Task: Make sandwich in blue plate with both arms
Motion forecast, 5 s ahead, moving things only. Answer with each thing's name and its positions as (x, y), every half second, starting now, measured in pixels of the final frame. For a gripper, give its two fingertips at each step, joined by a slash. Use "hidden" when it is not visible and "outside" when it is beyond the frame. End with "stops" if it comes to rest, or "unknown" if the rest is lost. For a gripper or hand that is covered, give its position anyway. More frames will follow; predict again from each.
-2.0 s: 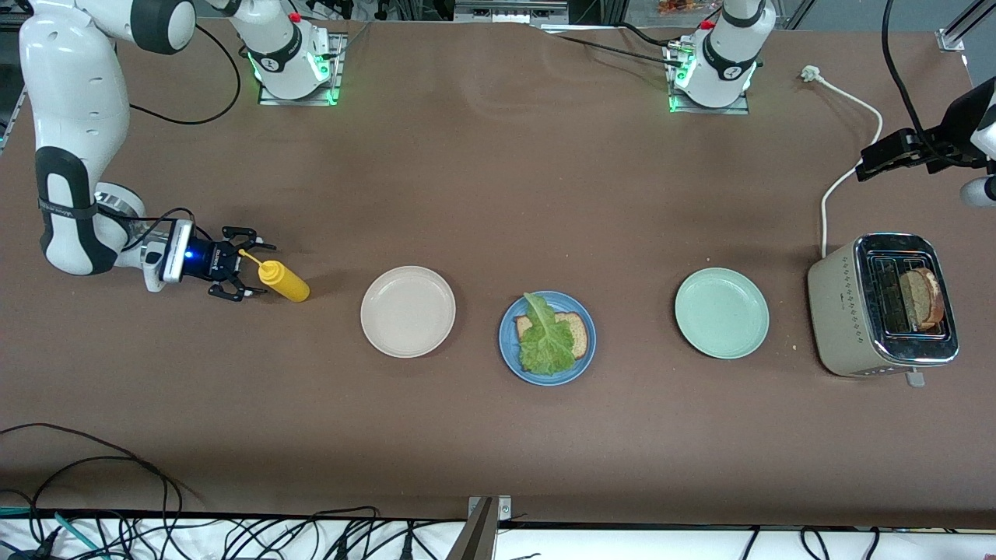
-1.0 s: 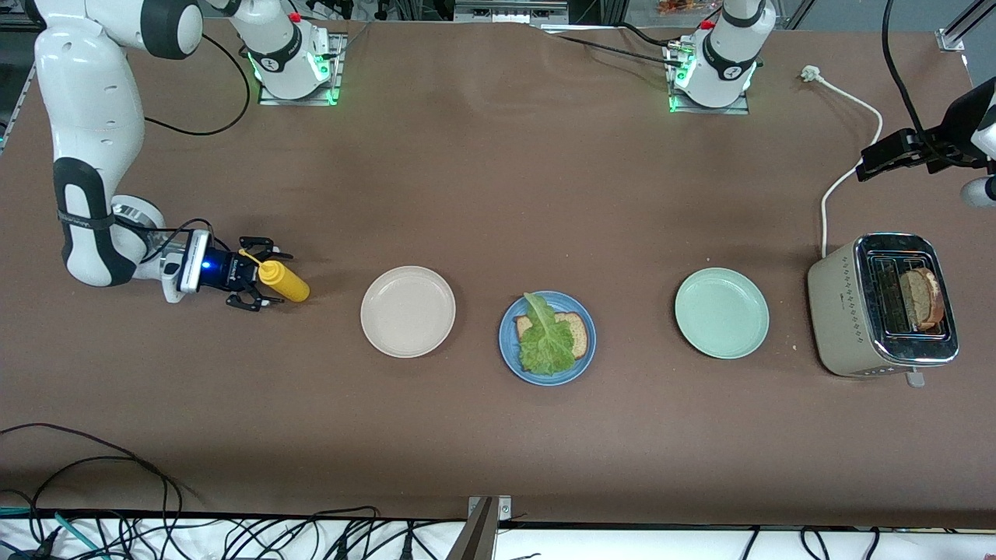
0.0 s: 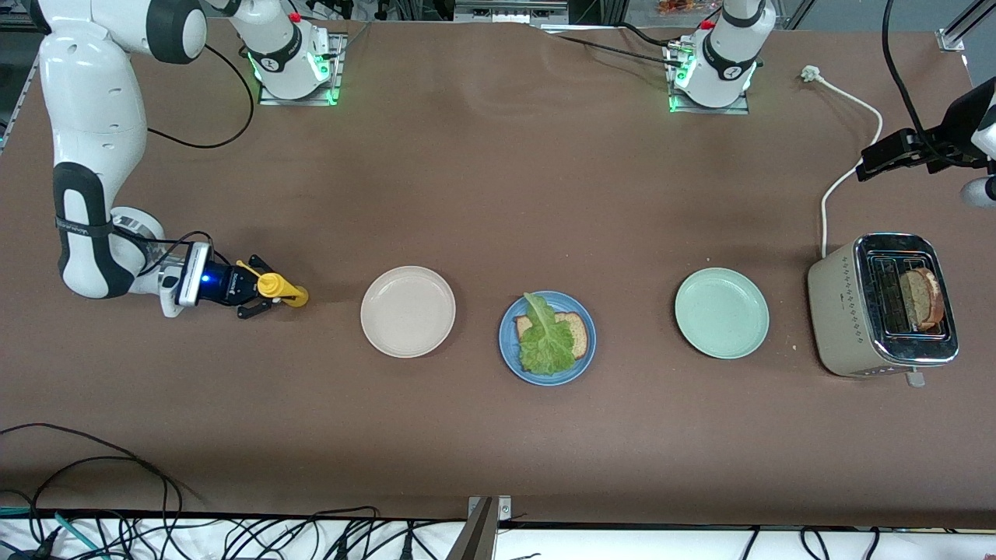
yellow mustard bottle: (282, 289) (311, 301) (341, 313) (370, 324) (453, 306) (474, 304) (478, 310) (482, 317) stops
robot's right gripper: (294, 296)/(295, 289) (282, 307)/(282, 305) (323, 318)/(324, 316) (372, 324)/(374, 322) (438, 306)/(440, 304) (466, 310)/(467, 309) (479, 324)/(480, 322) (482, 332)/(482, 331) (477, 334)/(478, 333) stops

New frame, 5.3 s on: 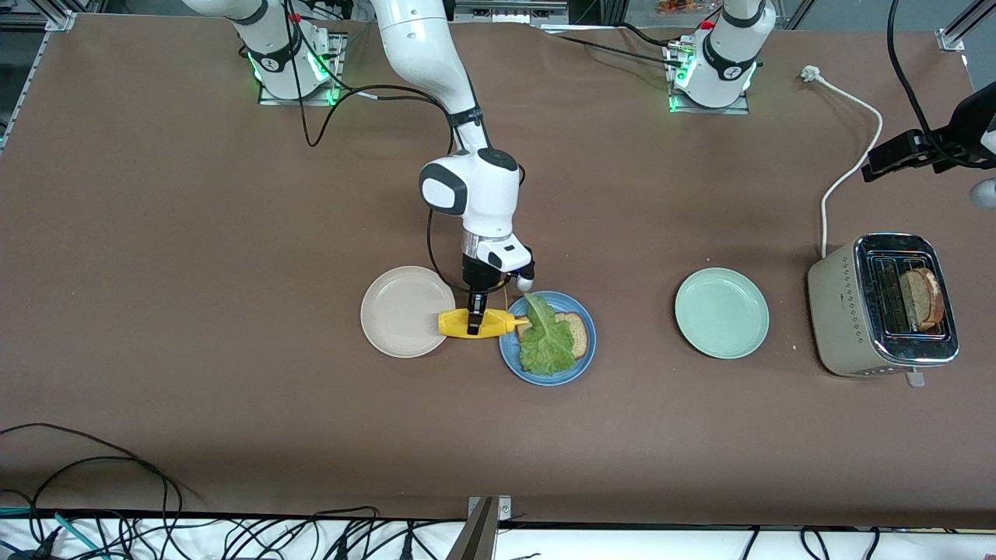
yellow mustard bottle: (478, 322) (475, 304) (438, 278) (364, 247) (277, 230) (238, 243) (206, 254) (188, 264) (215, 283) (233, 290) (251, 287)
robot's left gripper: (866, 174)/(931, 167) (874, 175)/(938, 166) (884, 187)/(945, 175) (884, 209)/(942, 195) (889, 231)/(946, 215) (853, 238)/(918, 222) (880, 250)/(944, 240) (902, 270)/(965, 264) (916, 278)/(978, 275) (922, 281)/(980, 277) (922, 287)/(978, 284)
robot's right gripper: (472, 334)/(472, 333) (469, 317)/(470, 316) (433, 292)/(434, 290) (356, 250)/(357, 249) (273, 241)/(275, 239) (243, 252)/(244, 250) (210, 262)/(211, 260) (200, 270)/(201, 268) (229, 289)/(230, 287) (246, 296)/(247, 294) (267, 292)/(268, 291)

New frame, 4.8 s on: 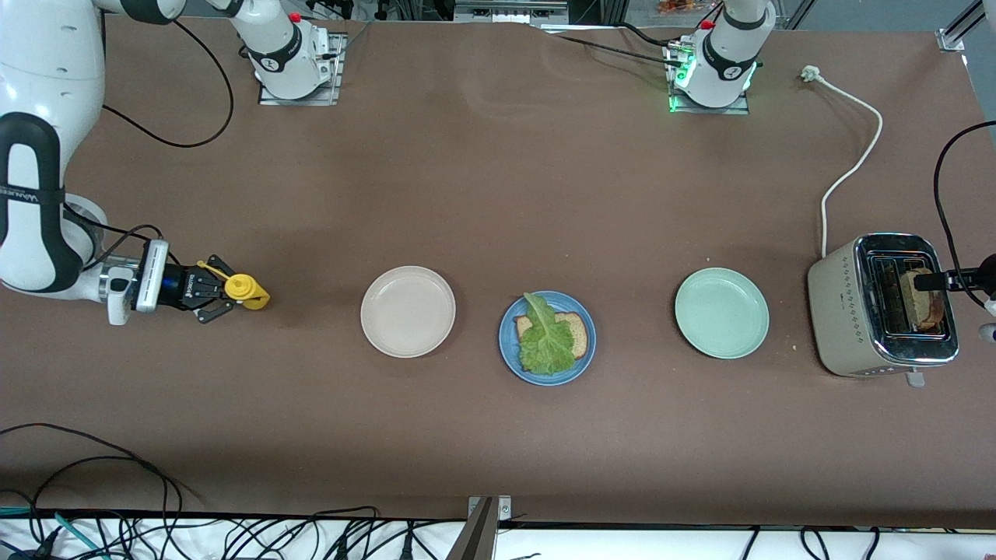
yellow mustard bottle: (246, 291) (257, 283) stops
toasted bread slice: (920, 299) (920, 299) (920, 299) (920, 299) (924, 299) (929, 299) (936, 300) (957, 292) (961, 280) (925, 280) (877, 285)
robot's left gripper: (919, 284)/(976, 280) (923, 287)/(976, 284) (918, 288)/(972, 285) (922, 287)/(961, 286) (931, 287)/(946, 286) (936, 287)/(941, 287) (947, 288)/(952, 288) (984, 270)/(990, 270) (994, 249)/outside (979, 253)/(985, 253) (912, 259)/(916, 260)
robot's right gripper: (260, 296)/(260, 294) (270, 288)/(270, 286) (274, 281)/(274, 280) (278, 282)/(278, 280) (274, 289)/(275, 274) (262, 300)/(265, 263) (241, 301)/(247, 261) (192, 299)/(195, 257) (142, 294)/(140, 244) (193, 291)/(185, 240) (210, 289)/(211, 240)

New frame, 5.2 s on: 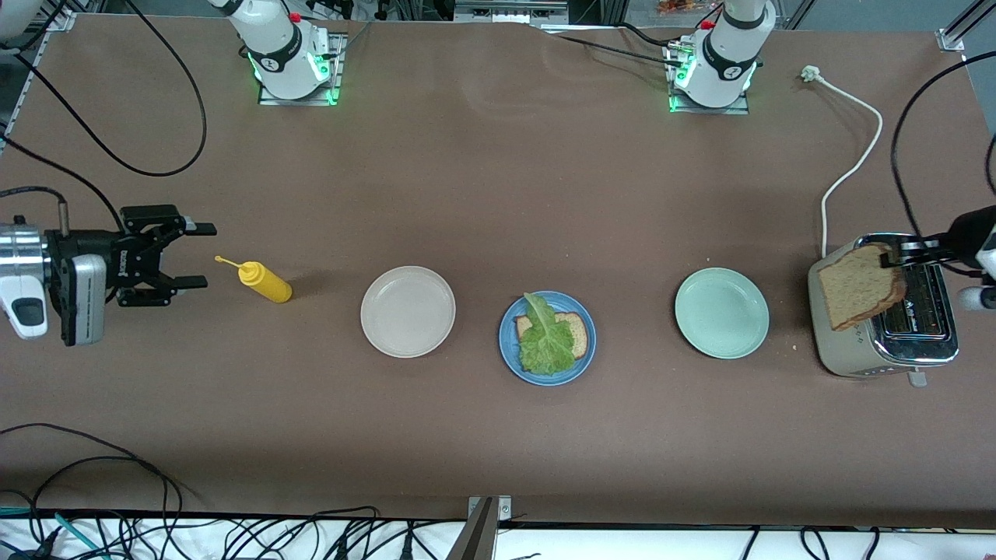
toasted bread slice: (861, 286) (750, 277) (650, 275) (578, 286) (555, 300) (545, 314) (545, 316) (547, 319) (553, 316) stops
robot's left gripper: (882, 261)/(886, 261) (775, 255)/(778, 255) (672, 256)/(674, 256) (598, 269)/(600, 268) (575, 283)/(577, 282) (566, 297)/(568, 296) (565, 300)/(567, 300) (568, 303)/(572, 304) (578, 309)/(594, 313) (578, 309)/(594, 313) (593, 319)/(610, 323)
robot's right gripper: (207, 280)/(216, 232) (155, 243)/(193, 206) (101, 240)/(161, 216) (119, 218)/(180, 205) (123, 203)/(184, 193) (110, 205)/(173, 197) (73, 202)/(142, 202) (64, 207)/(135, 207) (75, 219)/(144, 219) stops

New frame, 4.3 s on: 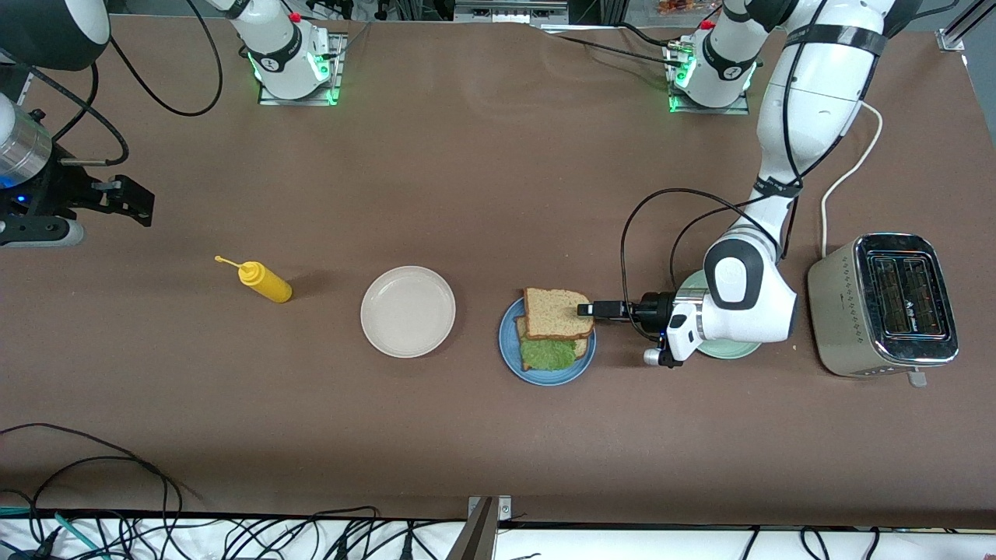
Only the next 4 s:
robot's left gripper: (578, 309)/(594, 313) (581, 313)/(597, 316) (615, 313)/(639, 324) (679, 262)/(725, 278) (757, 215)/(816, 230) (822, 158)/(890, 164) (847, 156)/(915, 158) (850, 155)/(918, 156) (859, 153)/(929, 154)
robot's right gripper: (75, 221)/(145, 220) (75, 221)/(145, 221) (75, 221)/(144, 221) (76, 222)/(145, 222) (77, 223)/(146, 223) (77, 223)/(145, 223) (78, 224)/(146, 222) (101, 225)/(164, 220) (106, 214)/(166, 215)

